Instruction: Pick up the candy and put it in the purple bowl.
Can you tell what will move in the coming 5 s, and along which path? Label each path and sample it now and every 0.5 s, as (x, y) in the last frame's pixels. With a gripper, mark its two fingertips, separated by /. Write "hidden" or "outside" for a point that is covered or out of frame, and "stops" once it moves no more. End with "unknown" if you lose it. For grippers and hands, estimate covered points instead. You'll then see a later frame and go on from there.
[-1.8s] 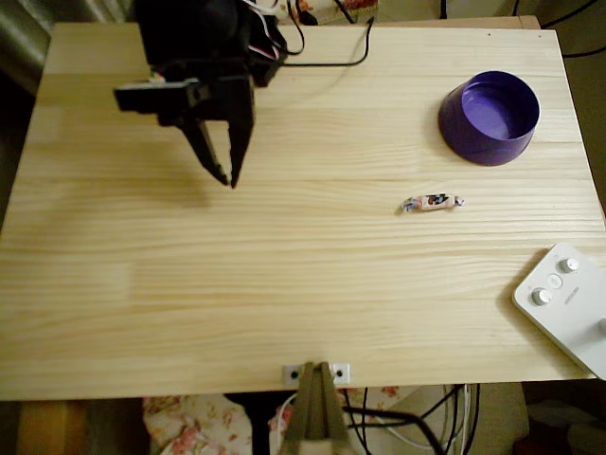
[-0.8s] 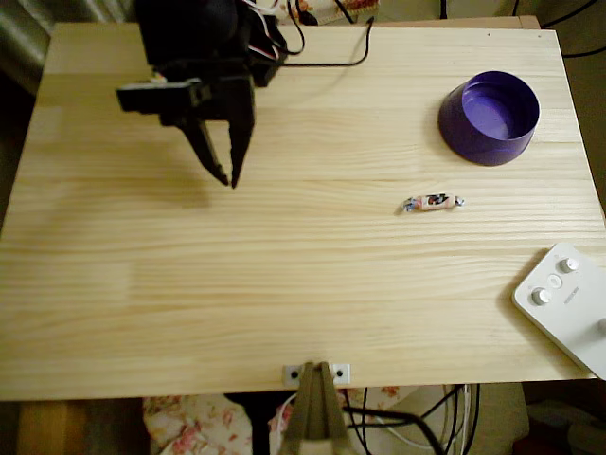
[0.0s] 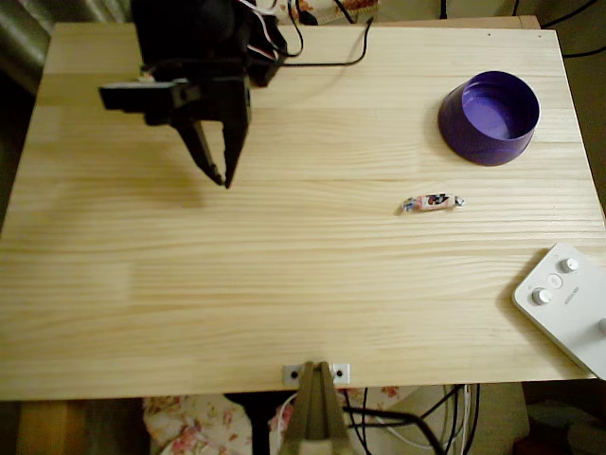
gripper: (227, 188)/(226, 188) (234, 185)/(233, 185) (240, 180)/(240, 180) (292, 157)/(292, 157) (338, 145)/(338, 145) (409, 166)/(409, 166) (439, 192)/(441, 201) (446, 191)/(447, 210) (438, 192)/(439, 209) (432, 200)/(432, 208) (426, 199)/(425, 206)

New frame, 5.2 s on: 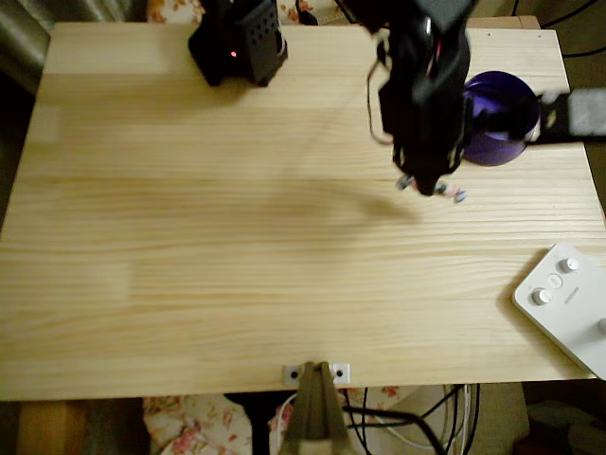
pink wrapped candy: (432, 188) (473, 129) (523, 82) (534, 69) (537, 65) (500, 107) (492, 118) stops
gripper: (430, 186)/(428, 195) (457, 129)/(455, 137) (507, 71)/(504, 80) (532, 70)/(528, 79) (538, 60)/(534, 70) (525, 81)/(518, 96) (493, 107)/(493, 108) (398, 173)/(397, 174) (255, 196)/(254, 196) (233, 185)/(233, 185) (223, 187)/(223, 187)

